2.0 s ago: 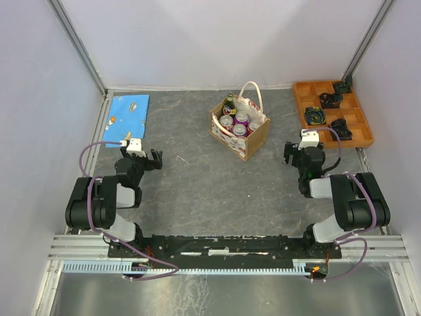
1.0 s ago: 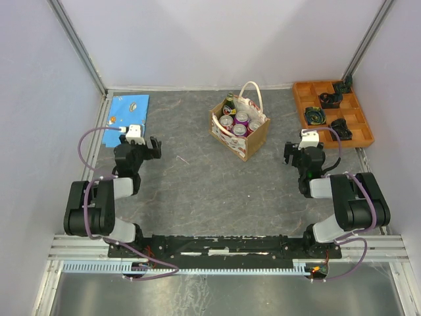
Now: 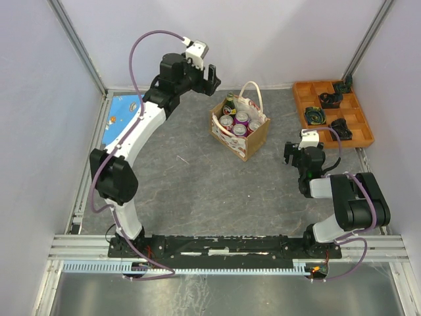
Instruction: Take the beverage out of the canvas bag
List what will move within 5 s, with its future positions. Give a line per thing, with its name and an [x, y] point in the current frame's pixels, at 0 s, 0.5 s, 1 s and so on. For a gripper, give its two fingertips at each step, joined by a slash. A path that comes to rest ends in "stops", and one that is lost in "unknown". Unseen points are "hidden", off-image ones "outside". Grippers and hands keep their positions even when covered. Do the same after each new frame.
purple soda can: [239, 136] [239, 136] [239, 136] [239, 136] [239, 136] hidden hidden hidden [239, 136] [239, 136] [230, 117]
robot's left gripper: [203, 73]/[219, 81] [228, 97]/[228, 97] [239, 109]/[242, 112] [236, 123]/[245, 132] [232, 118]/[245, 133] [235, 116]/[248, 131] [236, 121]/[249, 137] [238, 124]/[248, 137] [239, 127]/[248, 138] [240, 126]/[248, 137] [244, 111]/[253, 122]

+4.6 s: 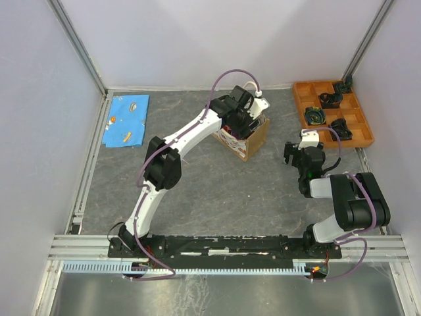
purple soda can: [239, 136] [227, 112] [212, 93] [190, 110] [189, 137] [192, 140] stops
robot's left gripper: [240, 126]/[248, 137] [243, 106]/[252, 118] [208, 66]/[221, 77] [179, 98]/[193, 105] [184, 124]/[197, 128] [186, 129]/[199, 134] [183, 125]/[202, 133] [188, 87]/[209, 96] [229, 81]/[237, 89] [247, 101]/[253, 108] [253, 114]/[259, 125]

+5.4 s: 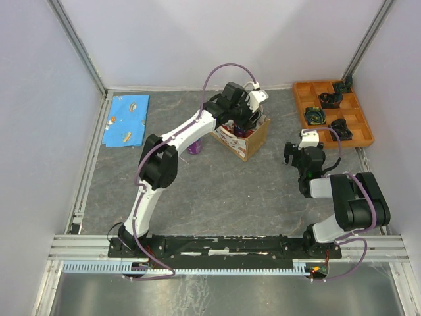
red cola can: [253, 132] [253, 132] [253, 132] hidden hidden [253, 131] [253, 123] [245, 104] [218, 94] [196, 131] [200, 153]
robot's left gripper: [248, 116]/[255, 127] [248, 113]/[255, 125] [250, 114]/[258, 131] [253, 117]/[259, 135] [256, 121]/[260, 134] [255, 121]/[259, 133] [255, 109]/[260, 122] [243, 88]/[251, 101] [213, 73]/[224, 87] [190, 114]/[202, 125] [193, 138]/[205, 148]

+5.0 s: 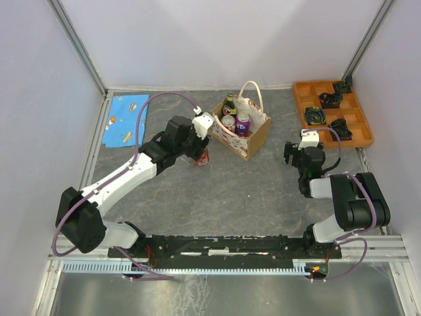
red cola can: [228, 128] [228, 128] [228, 128] [228, 128] [228, 128] [228, 128] [228, 128] [228, 128] [228, 126] [228, 119] [228, 112]
robot's left gripper: [193, 139]/[205, 148] [196, 145]/[207, 154] [199, 143]/[212, 154] [199, 130]/[216, 144] [212, 77]/[228, 90] [235, 96]/[242, 103] [226, 106]/[238, 117] [220, 114]/[233, 126] [221, 120]/[234, 132] [223, 121]/[233, 130] [223, 106]/[234, 116]

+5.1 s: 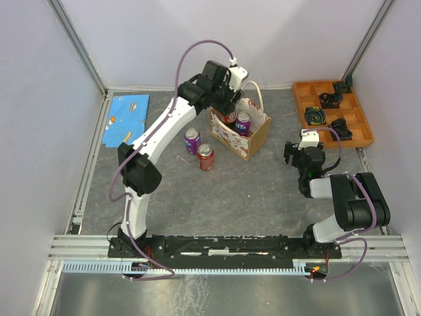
red cola can: [228, 111] [205, 94] [177, 128] [172, 143] [172, 150] [173, 147] [173, 147] [173, 147] [173, 147] [173, 147] hidden
robot's left gripper: [221, 99]/[233, 110] [192, 80]/[207, 91] [156, 120]/[172, 125] [162, 140]/[177, 143] [162, 144]/[177, 147] [160, 140]/[180, 144] [161, 121]/[181, 125] [210, 77]/[231, 89] [235, 102]/[249, 117] [240, 110]/[252, 125] [241, 107]/[253, 123]

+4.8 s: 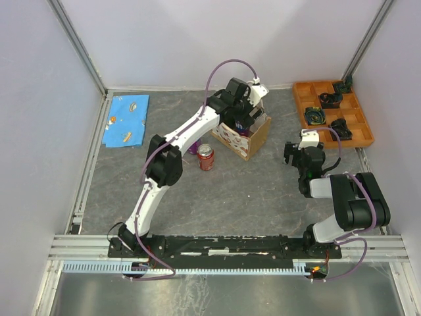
purple soda can: [243, 124] [243, 124] [243, 126] [243, 125] [246, 105] [220, 92] [190, 125] [182, 147] [182, 158] [183, 163] [184, 165]
robot's left gripper: [241, 108]/[253, 123] [240, 114]/[251, 129] [242, 117]/[250, 128] [241, 117]/[250, 129] [243, 91]/[254, 103] [212, 75]/[228, 87] [178, 107]/[195, 116] [171, 136]/[188, 143] [174, 149]/[190, 155] [176, 152]/[191, 158] [173, 154]/[193, 161]

